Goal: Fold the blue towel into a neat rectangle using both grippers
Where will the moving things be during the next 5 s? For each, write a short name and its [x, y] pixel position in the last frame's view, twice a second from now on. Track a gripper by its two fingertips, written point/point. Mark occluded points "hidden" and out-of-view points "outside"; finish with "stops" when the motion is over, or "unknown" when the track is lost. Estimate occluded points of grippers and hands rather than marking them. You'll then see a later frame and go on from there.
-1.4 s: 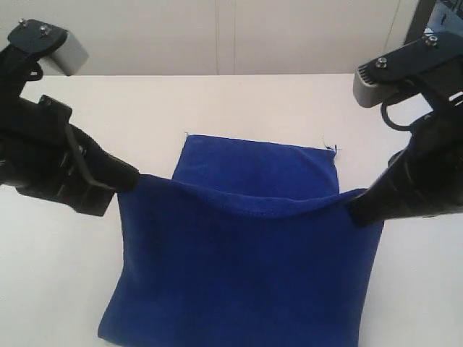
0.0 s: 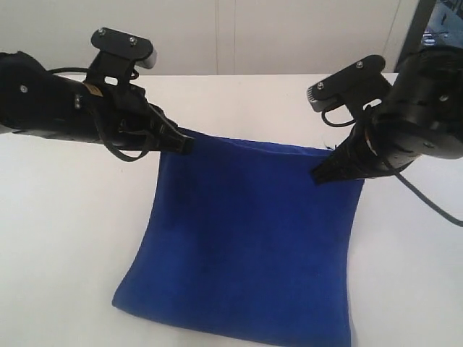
blue towel: [249, 241] [245, 235] [246, 235] [250, 223] [250, 214] [247, 223] [246, 228] stops
robot's left gripper: [173, 129]/[176, 129] [186, 93]/[189, 93] [190, 115]/[193, 116] [195, 118]/[198, 119] [194, 92]/[197, 93] [188, 121]/[191, 122] [178, 112]/[201, 120] [175, 117]/[200, 126] [114, 170]/[141, 166] [121, 175]/[148, 172] [121, 175]/[148, 171]
robot's right gripper: [364, 159]/[365, 159] [351, 145]/[352, 145] [354, 141]/[354, 140] [350, 141]/[351, 141] [341, 118]/[341, 118] [336, 139]/[337, 139] [328, 143]/[344, 135] [329, 134]/[347, 130] [317, 139]/[335, 137] [312, 156]/[329, 155] [309, 151]/[326, 151]

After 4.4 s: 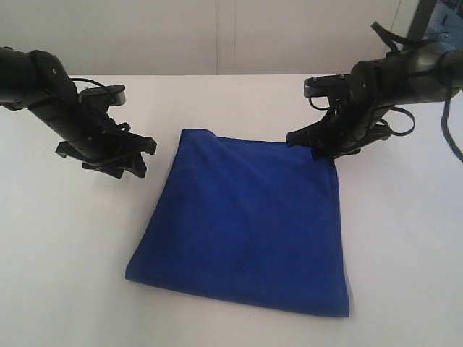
robot's right gripper: [313, 156]/[330, 155] [309, 154]/[326, 153] [314, 143]/[331, 143] [315, 140]/[331, 140] [315, 144]/[326, 144] [321, 136]/[321, 136] [327, 134]/[327, 134] [331, 138]/[331, 138] [322, 136]/[344, 133] [325, 162]/[325, 162] [328, 173]/[328, 173]

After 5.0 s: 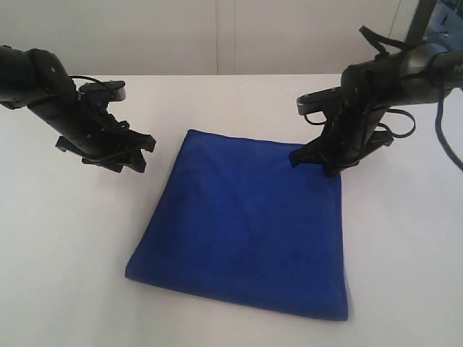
blue towel: [247, 228] [247, 225] [247, 221] [247, 218] [243, 212] [240, 206] [238, 202] stops
robot's left gripper: [121, 170]/[148, 167] [188, 134]/[190, 134] [204, 155]/[206, 154] [199, 156]/[200, 155] [188, 150]/[190, 149] [183, 148]/[185, 148] [193, 115]/[195, 115] [157, 228]/[160, 229] [144, 260]/[146, 261] [143, 252]/[145, 253] [134, 247]/[135, 249]
robot's right gripper: [328, 173]/[328, 173] [326, 154]/[326, 154] [322, 165]/[322, 165] [319, 159]/[319, 159] [309, 147]/[309, 147] [303, 139]/[303, 139] [335, 101]/[335, 101] [317, 214]/[317, 214] [325, 265]/[325, 265] [324, 239]/[324, 239] [334, 245]/[335, 244]

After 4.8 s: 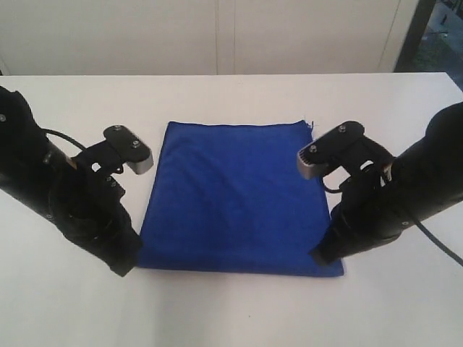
blue towel: [238, 202] [238, 202] [238, 202] [238, 202] [238, 200] [239, 202] [240, 205] [240, 206] [238, 209] [234, 215] [233, 212]
robot's left gripper: [135, 246]/[137, 247] [136, 228]/[139, 255] [141, 247]/[141, 277] [141, 257]/[140, 285] [142, 272]/[142, 275] [133, 280]/[133, 283] [141, 250]/[140, 265] [145, 250]/[142, 278] [143, 272]/[143, 276] [136, 279]/[136, 284] [132, 270]/[132, 274]
robot's right gripper: [333, 237]/[333, 237] [332, 271]/[337, 244] [330, 279]/[330, 243] [327, 279]/[327, 253] [328, 269]/[328, 268] [334, 261]/[334, 260] [335, 264]/[335, 263] [334, 262]/[334, 261] [333, 262]/[333, 260] [337, 270]/[337, 268] [331, 251]/[331, 250]

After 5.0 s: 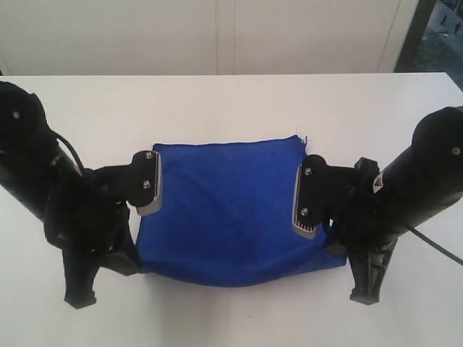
blue towel: [233, 212] [237, 197] [235, 189] [234, 181] [233, 173] stops
robot's left gripper: [132, 270]/[132, 274] [145, 192]/[147, 195] [150, 161]/[152, 164] [164, 150]/[166, 153] [166, 123]/[168, 126] [160, 134]/[162, 137] [165, 129]/[167, 132] [162, 125]/[171, 140] [147, 105]/[165, 127] [161, 98]/[162, 99] [172, 129]/[174, 130]
robot's right gripper: [331, 251]/[331, 250] [331, 191]/[331, 190] [319, 151]/[320, 150] [310, 143]/[311, 142] [299, 118]/[299, 117] [286, 129]/[286, 128] [294, 128]/[295, 127] [289, 133]/[295, 121] [287, 115]/[305, 92] [299, 95]/[299, 95] [293, 128]/[293, 128]

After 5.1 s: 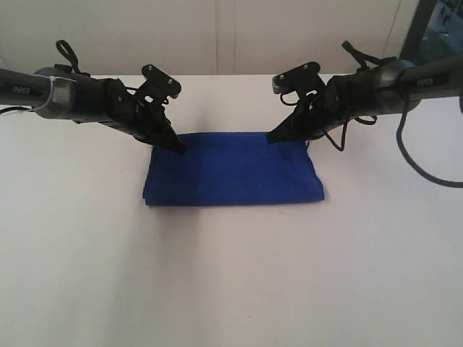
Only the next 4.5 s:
robot's left gripper: [172, 133]/[173, 134] [164, 125]/[166, 126] [107, 134]/[110, 134] [32, 159]/[36, 159] outside outside outside outside outside outside
robot's right gripper: [293, 132]/[293, 132] [299, 113]/[300, 113] [351, 138]/[351, 138] [420, 154]/[420, 154] outside outside outside outside outside outside

